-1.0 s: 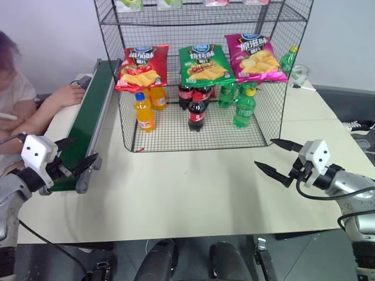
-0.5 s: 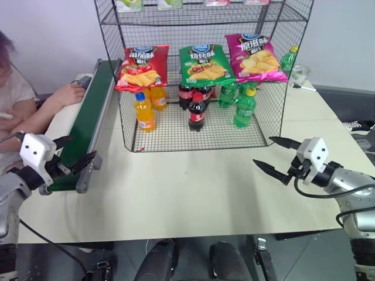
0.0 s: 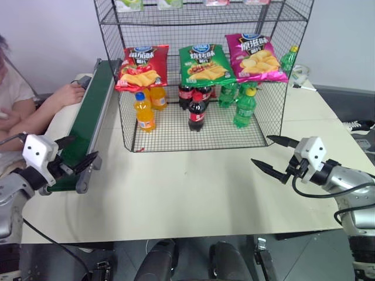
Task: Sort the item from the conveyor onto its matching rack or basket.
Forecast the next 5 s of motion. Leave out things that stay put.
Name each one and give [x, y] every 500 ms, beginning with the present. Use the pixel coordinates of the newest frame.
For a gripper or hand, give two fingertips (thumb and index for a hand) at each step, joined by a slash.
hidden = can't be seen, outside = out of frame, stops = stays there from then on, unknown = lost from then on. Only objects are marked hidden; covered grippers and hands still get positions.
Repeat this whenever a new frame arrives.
red chip bag: [142, 68] [142, 68] [142, 68] [141, 66] [91, 44] [105, 66] [103, 72] [98, 81] [95, 90] [90, 101] [85, 113]
left gripper: [77, 136]/[99, 151] [79, 138]/[102, 152] [81, 138]/[103, 152] [81, 140]/[103, 155] [86, 145]/[105, 159] [83, 141]/[104, 156] [80, 146]/[102, 160] [76, 146]/[98, 160] [58, 144]/[81, 164] [45, 156]/[65, 178] [33, 171]/[52, 191]
right gripper: [267, 136]/[251, 159] [267, 137]/[251, 159] [267, 137]/[251, 160] [267, 138]/[251, 160] [265, 136]/[250, 159] [264, 136]/[249, 159] [262, 137]/[247, 160] [259, 137]/[245, 161] [253, 138]/[241, 163] [238, 147]/[231, 174] [226, 153]/[221, 181]
hand on the right: [79, 84]/[86, 89] [77, 86]/[85, 90] [84, 69]/[100, 81] [125, 59]/[129, 71] [77, 41]/[71, 36] [101, 74]/[104, 77] [83, 88]/[88, 94] [22, 138]/[29, 143] [27, 130]/[35, 135] [30, 125]/[38, 131] [30, 126]/[37, 132]
hand on the left: [5, 110]/[19, 117] [5, 109]/[18, 116] outside [21, 119]/[32, 123] [19, 114]/[27, 120] [18, 114]/[26, 121] [13, 117]/[21, 123] [2, 121]/[8, 127] outside outside outside

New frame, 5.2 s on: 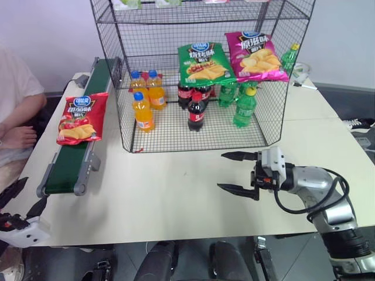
red chip bag: [83, 118] [77, 133] [70, 150] [66, 164] [63, 174] [86, 138] [108, 101] [131, 71] [142, 62] [146, 64] [149, 63]
left gripper: [28, 177]/[47, 196] [33, 178]/[52, 196] [35, 177]/[54, 194] [40, 174]/[57, 191] [49, 174]/[55, 183] [74, 135]/[78, 143] [98, 95]/[101, 104] [124, 67]/[124, 75] [135, 58]/[137, 65] [133, 64]/[139, 69] [138, 50]/[146, 68]
right gripper: [221, 155]/[217, 184] [221, 154]/[217, 183] [220, 158]/[218, 188] [219, 158]/[217, 188] [220, 157]/[217, 186] [231, 137]/[221, 163] [243, 117]/[224, 140] [244, 112]/[223, 133] [244, 108]/[221, 128] [242, 107]/[220, 128] [241, 106]/[219, 128]

